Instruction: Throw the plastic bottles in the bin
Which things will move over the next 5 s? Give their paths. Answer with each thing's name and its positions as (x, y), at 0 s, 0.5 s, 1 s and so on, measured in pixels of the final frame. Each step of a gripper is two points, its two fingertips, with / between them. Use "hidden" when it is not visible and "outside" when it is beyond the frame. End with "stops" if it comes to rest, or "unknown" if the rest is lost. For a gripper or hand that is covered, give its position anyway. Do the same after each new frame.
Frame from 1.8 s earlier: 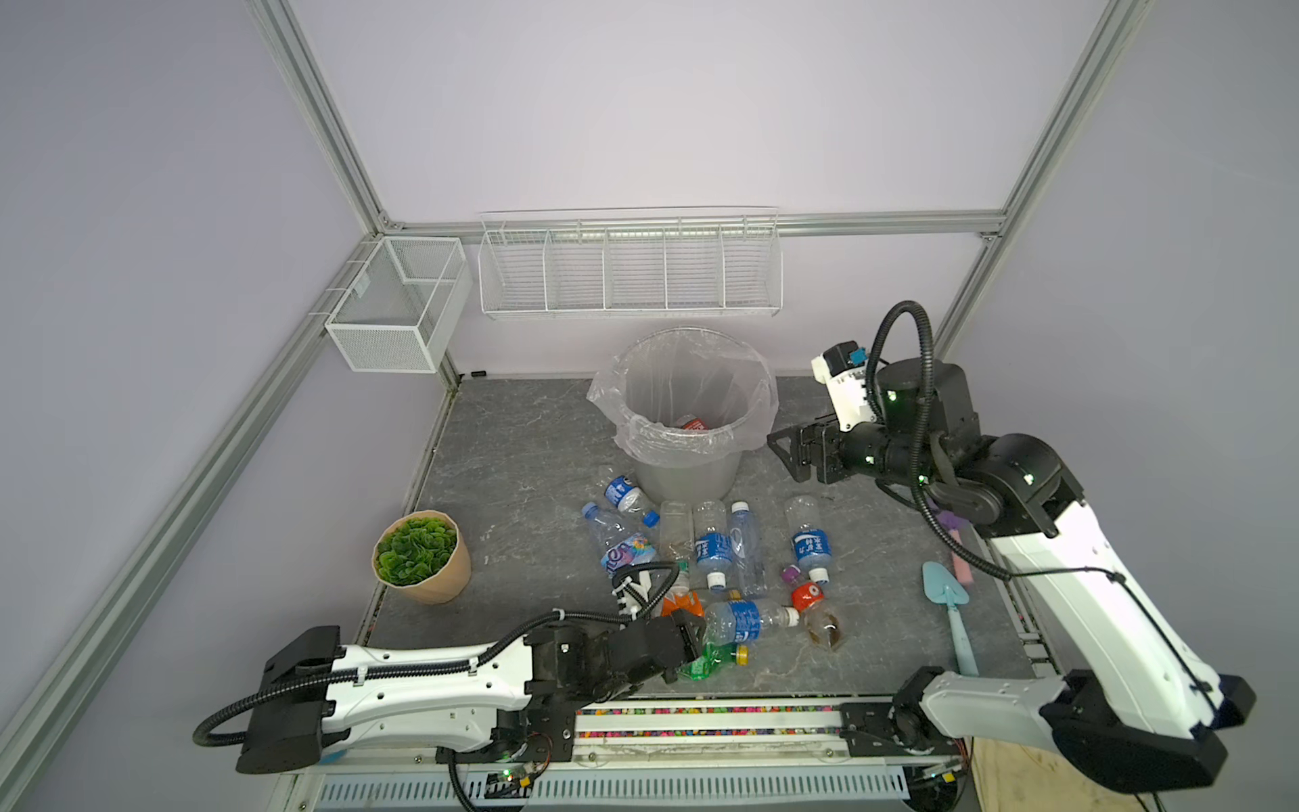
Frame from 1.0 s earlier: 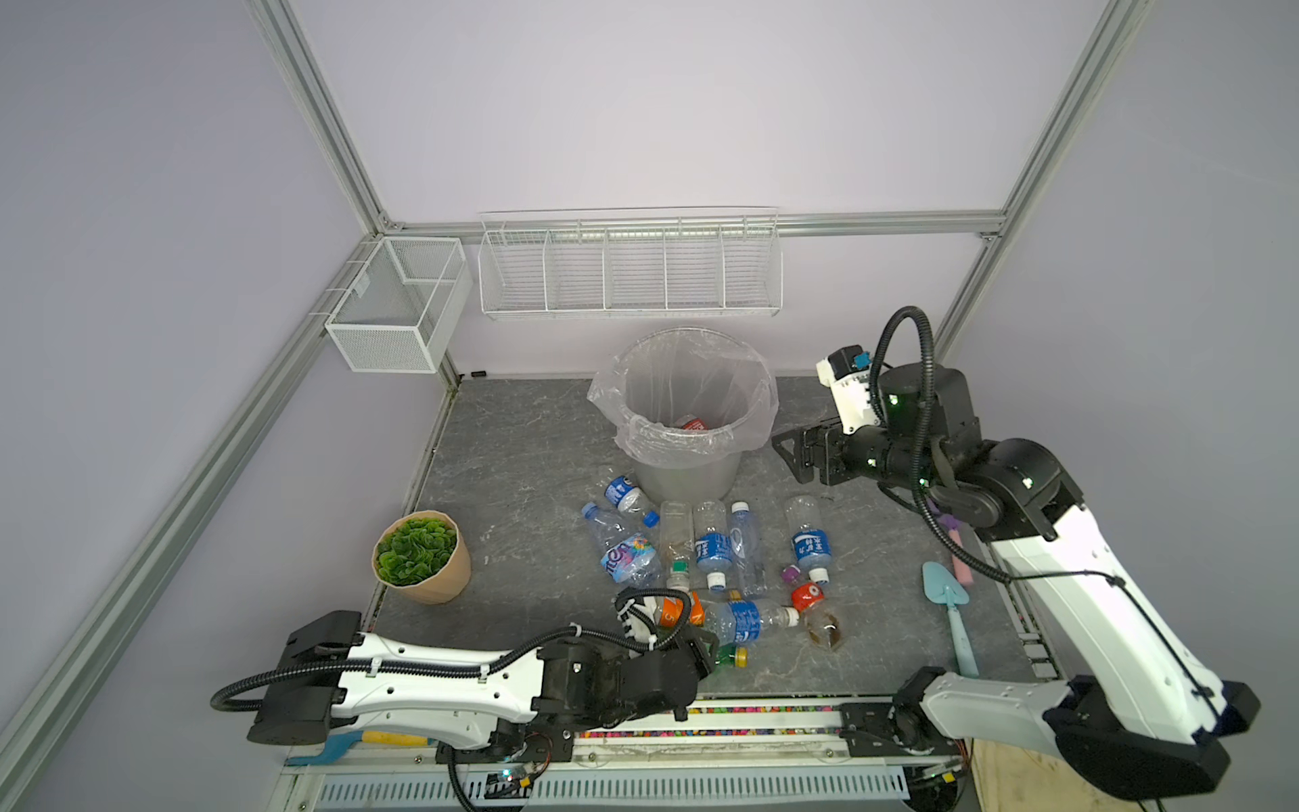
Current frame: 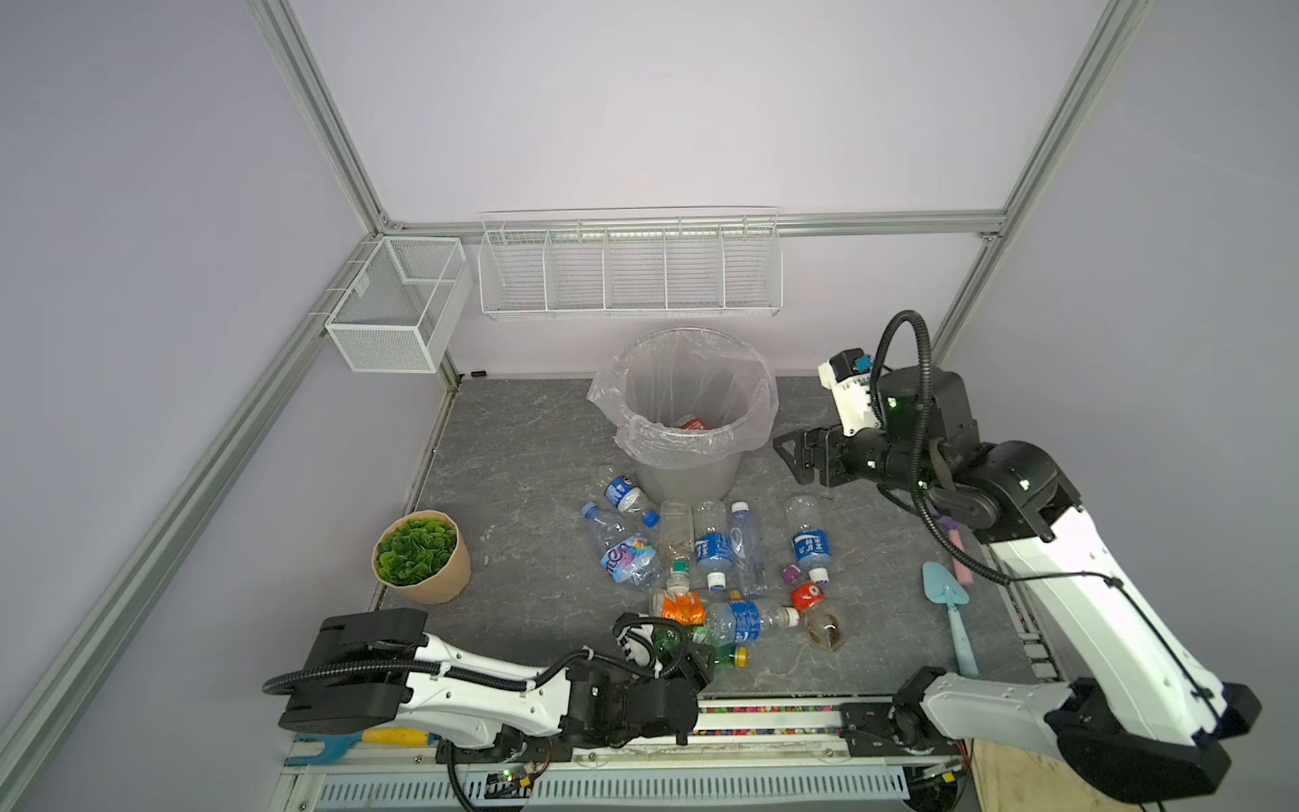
green bottle with yellow cap: (702, 652) (702, 650) (700, 641) (700, 635) (698, 623) (690, 614) (682, 605) (668, 572) (649, 514) (633, 475) (630, 410)
clear bottle with blue label: (749, 619) (755, 619) (757, 621) (759, 619) (761, 611) (758, 631) (756, 652) stops
robot's left gripper: (681, 678)/(712, 651) (691, 667)/(717, 642) (683, 646)/(699, 627) (679, 636)/(688, 627) (679, 626)/(686, 620) (674, 615)/(681, 610) (665, 611)/(673, 607) (652, 584)/(659, 580) (635, 521)/(645, 518) (619, 481)/(632, 479) (608, 423)/(622, 423)
robot's right gripper: (775, 443)/(823, 431) (775, 445)/(822, 432) (779, 446)/(827, 434) (780, 445)/(828, 434) (789, 445)/(838, 433) (793, 450)/(841, 438) (789, 485)/(834, 471) (797, 559)/(838, 543) (782, 590)/(822, 572) (762, 632)/(803, 605) (759, 633)/(800, 605)

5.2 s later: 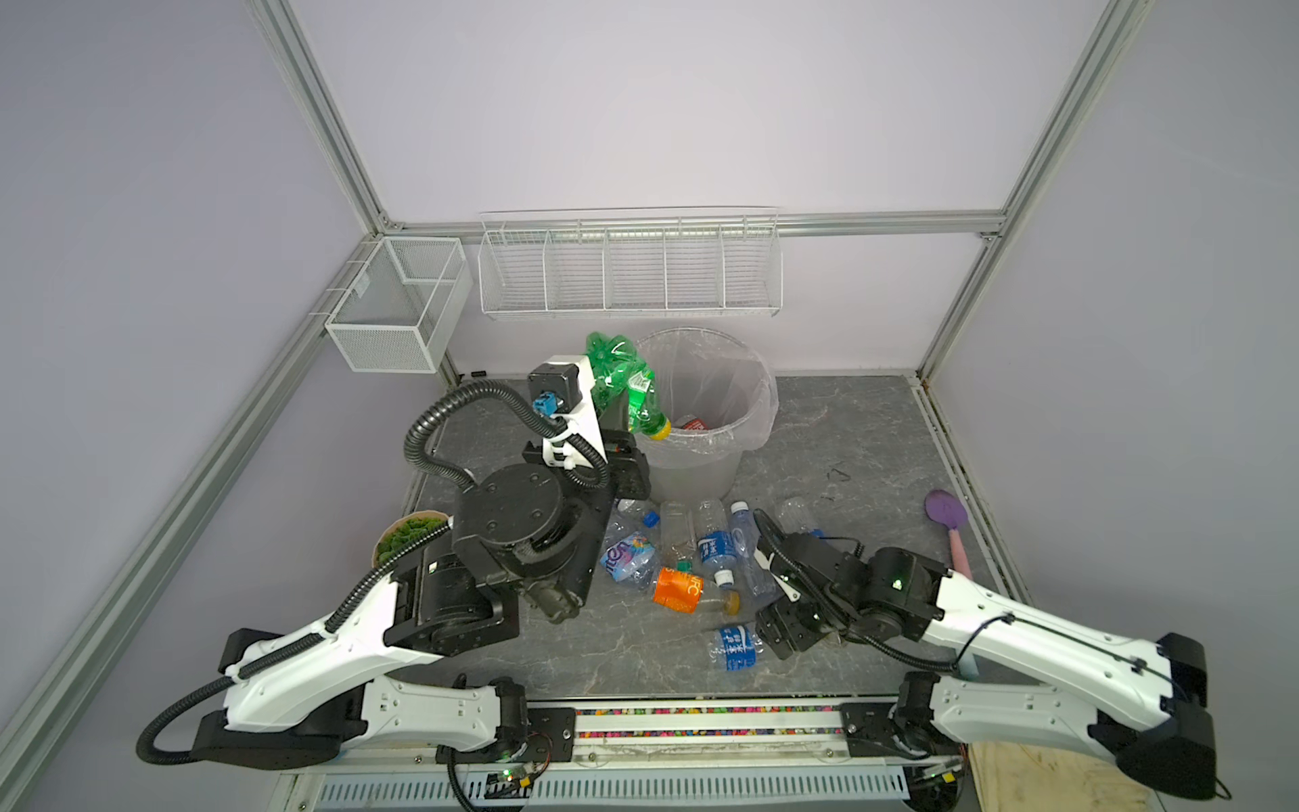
green bottle with yellow cap: (629, 384) (647, 315) (670, 288) hidden hidden hidden hidden hidden hidden hidden hidden
clear bottle with blue label: (751, 644) (752, 648) (752, 641) (751, 640) (750, 641) (748, 639) (743, 639) (738, 639) (736, 639) (733, 629) (727, 594)
robot's left gripper: (610, 391)/(625, 392) (626, 322)/(644, 324) (652, 269)/(667, 271) (665, 323)/(731, 337) (580, 308)/(662, 311) (548, 338)/(629, 341) (542, 351)/(622, 353) (523, 371)/(603, 370) (515, 377)/(593, 375) (510, 377)/(587, 375) (513, 389)/(588, 386)
robot's right gripper: (759, 632)/(801, 605) (759, 629)/(801, 601) (759, 628)/(801, 601) (767, 622)/(809, 595) (761, 631)/(796, 593) (750, 661)/(756, 603) (754, 671)/(747, 613) (748, 675)/(739, 617) (745, 670)/(738, 624) (744, 661)/(740, 629) (729, 627)/(728, 593)

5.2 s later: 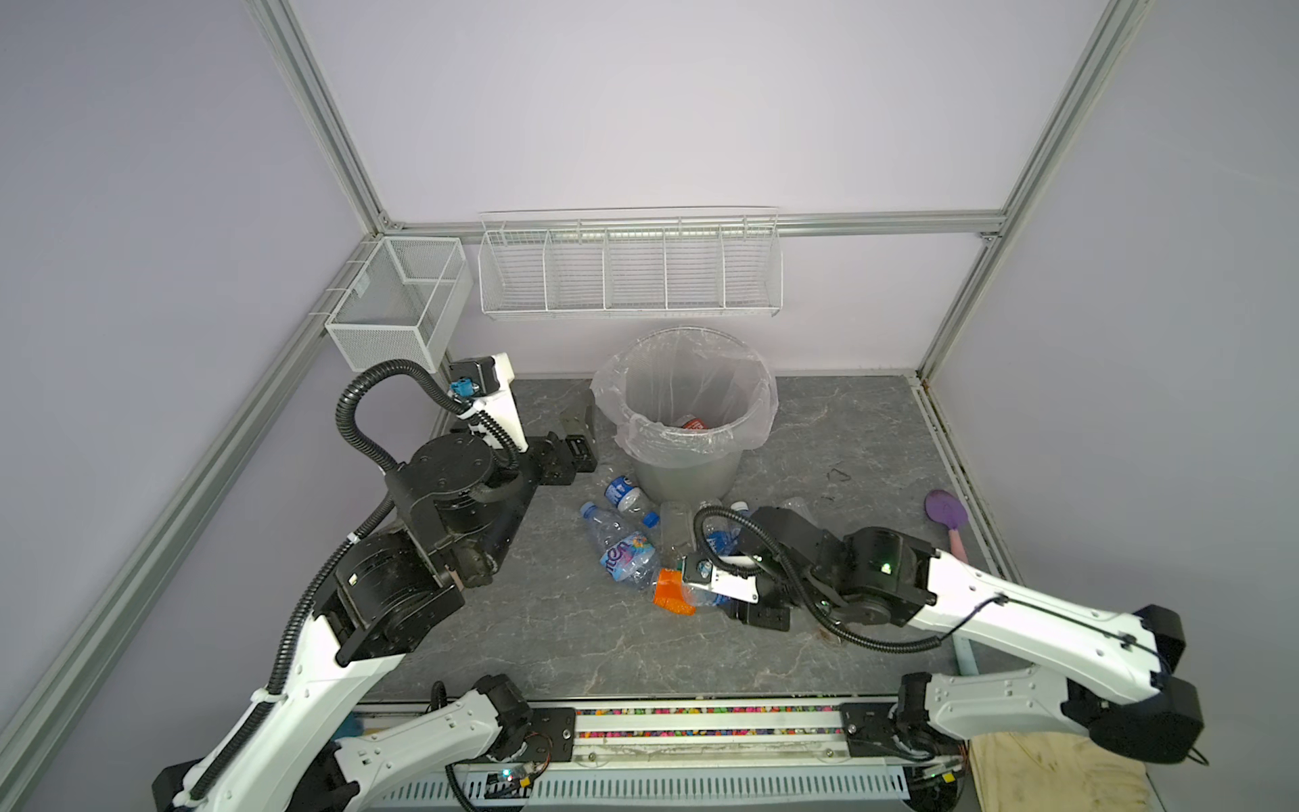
clear bottle with blue label: (725, 581) (745, 540) (784, 507) (809, 454) (793, 421) (777, 385) (756, 343) (704, 342) (688, 377) (689, 404) (682, 402)
robot's left gripper: (517, 399)/(590, 396) (511, 413)/(583, 408) (513, 421)/(583, 416) (529, 442)/(596, 436) (535, 460)/(599, 453) (534, 474)/(596, 467) (531, 483)/(590, 475) (528, 490)/(584, 481) (531, 492)/(587, 483) (544, 492)/(600, 485) (552, 490)/(608, 484)
robot's right gripper: (721, 605)/(724, 570) (734, 560)/(746, 526) (770, 517)/(790, 486) (788, 464)/(812, 438) (764, 436)/(786, 411) (750, 398)/(772, 374) (732, 355)/(755, 333) (688, 320)/(709, 307) (710, 329)/(758, 307) (750, 372)/(800, 357) (775, 456)/(825, 452)

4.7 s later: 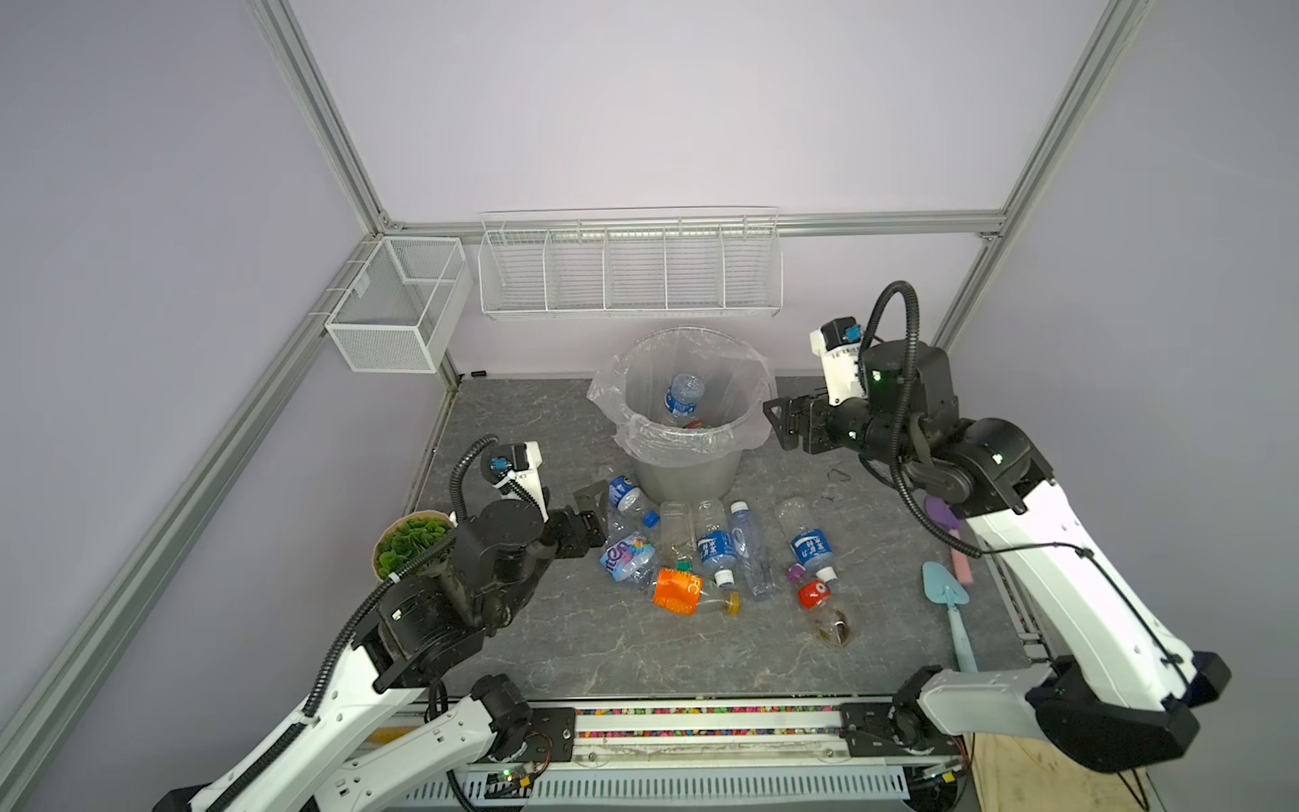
red-label bottle with purple cap: (820, 605) (820, 605) (820, 605) (819, 606) (814, 608) (807, 611) (803, 611) (800, 608) (793, 591) (787, 562) (782, 516)
robot's right gripper: (766, 407)/(816, 396) (781, 496)/(831, 494) (794, 563)/(844, 569) (798, 588)/(848, 598) (795, 600)/(845, 611) (785, 611)/(833, 621) (776, 620)/(829, 629) (783, 623)/(819, 628) (771, 597)/(808, 598) (773, 575)/(810, 570) (763, 535)/(798, 525)

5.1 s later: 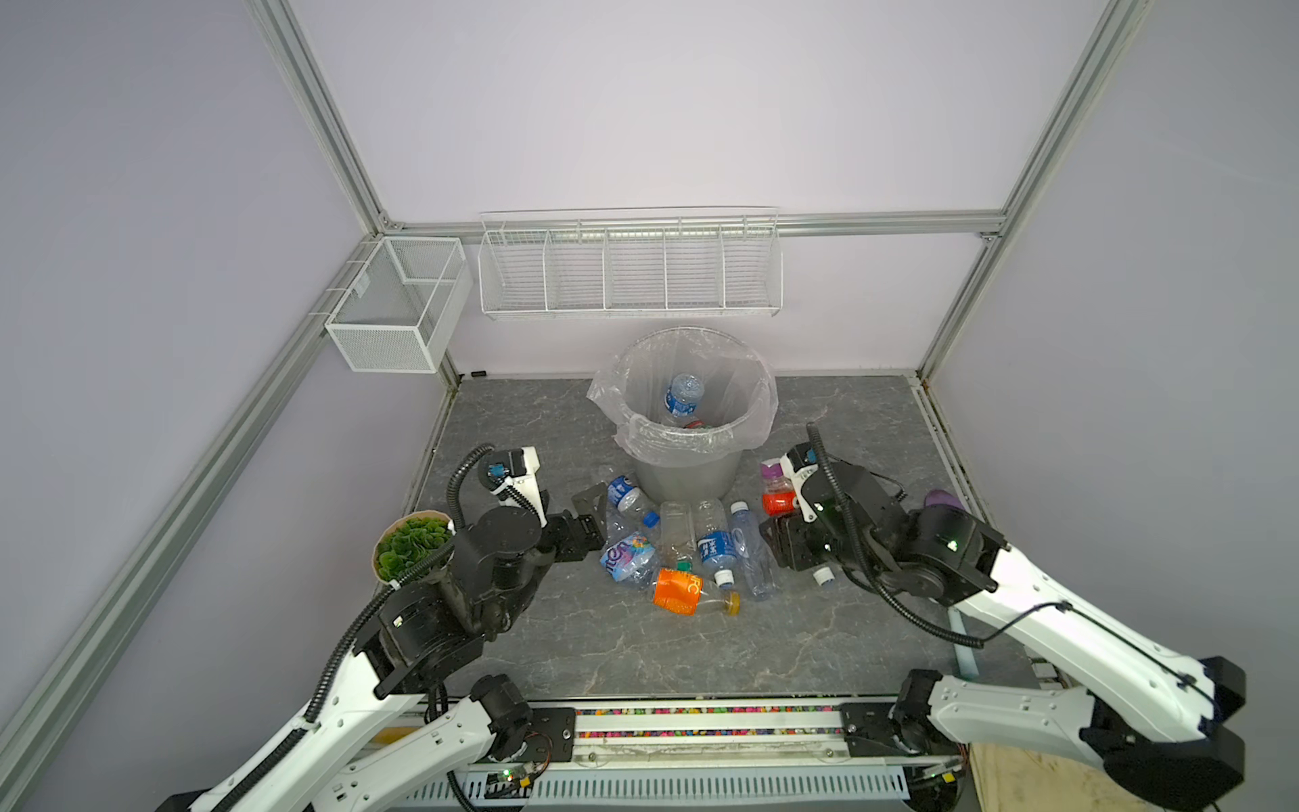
red-label bottle with purple cap: (781, 510) (787, 457) (794, 412) (781, 376) (769, 340) (756, 305) (715, 329) (655, 408) stops
robot's right gripper: (762, 529)/(798, 518) (764, 475)/(802, 459) (765, 430)/(805, 412) (753, 396)/(794, 375) (739, 357)/(783, 333) (727, 329)/(772, 303) (693, 328)/(734, 311) (728, 325)/(780, 307) (744, 352)/(797, 334) (790, 397)/(844, 384) (801, 448)/(850, 446)

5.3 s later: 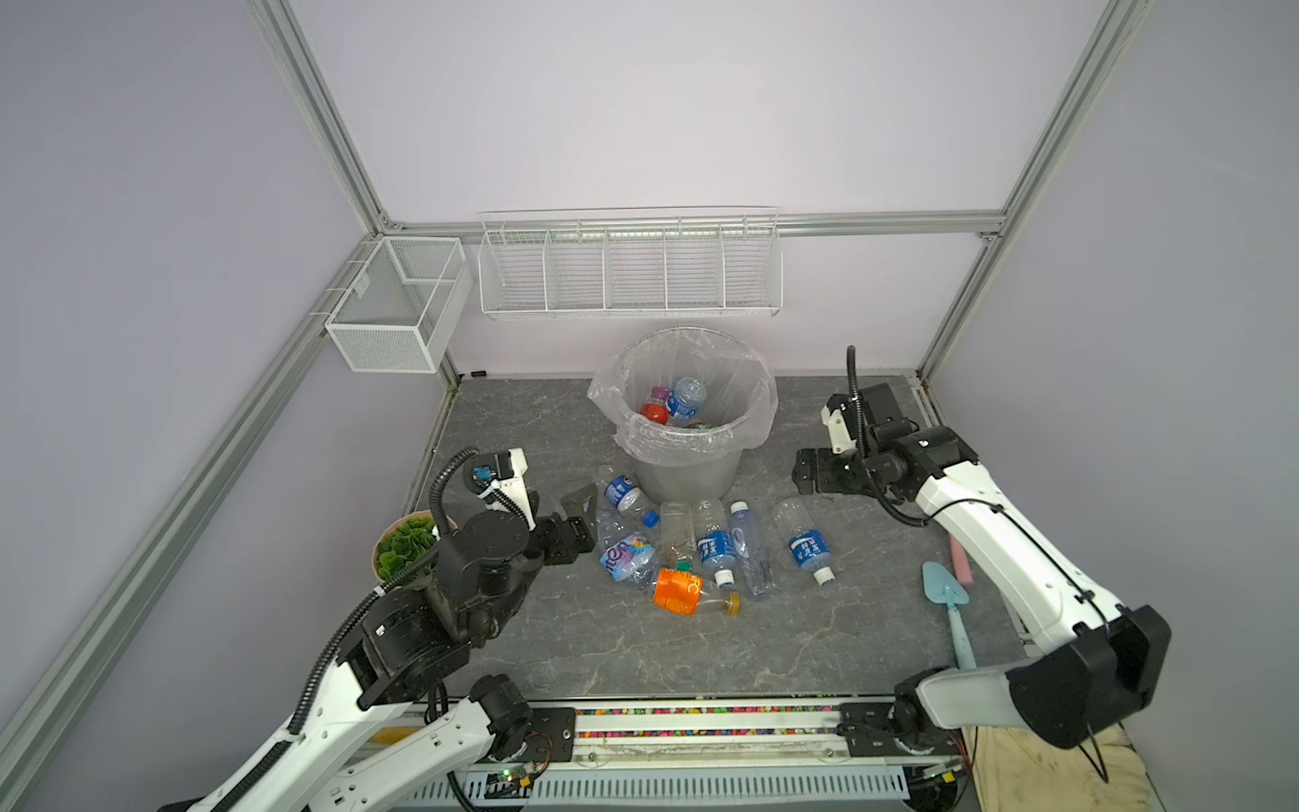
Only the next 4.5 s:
clear bottle with blue label: (804, 538) (804, 538) (804, 538) (804, 538) (804, 538) (804, 540) (804, 540) (806, 534) (812, 520) (820, 459)
robot's right gripper: (794, 476)/(843, 476) (785, 502)/(835, 504) (782, 515)/(829, 518) (780, 524)/(824, 526) (779, 532)/(821, 534) (784, 537)/(818, 539) (787, 538)/(816, 539) (791, 531)/(819, 533) (796, 517)/(823, 518) (807, 458)/(834, 457)

